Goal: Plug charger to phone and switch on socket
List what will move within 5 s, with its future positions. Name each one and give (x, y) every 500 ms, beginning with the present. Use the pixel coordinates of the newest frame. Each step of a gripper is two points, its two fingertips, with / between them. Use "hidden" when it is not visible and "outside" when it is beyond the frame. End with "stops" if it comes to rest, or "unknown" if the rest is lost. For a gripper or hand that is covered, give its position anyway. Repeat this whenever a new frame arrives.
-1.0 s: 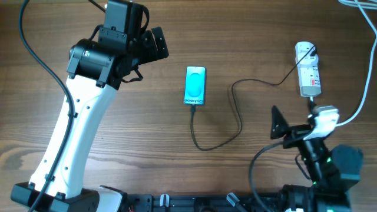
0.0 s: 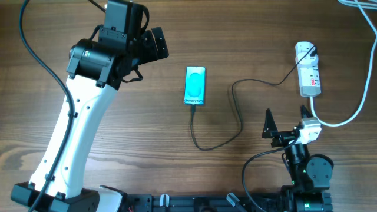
robot's left gripper: (126, 51)/(160, 42) (126, 51)/(160, 42) (126, 51)/(160, 42) (126, 51)/(160, 42) (122, 64)/(155, 56) (116, 86)/(147, 87) (114, 108)/(144, 113) (113, 106)/(143, 113) (110, 108)/(140, 112) (104, 111)/(135, 114) (96, 113)/(128, 112)

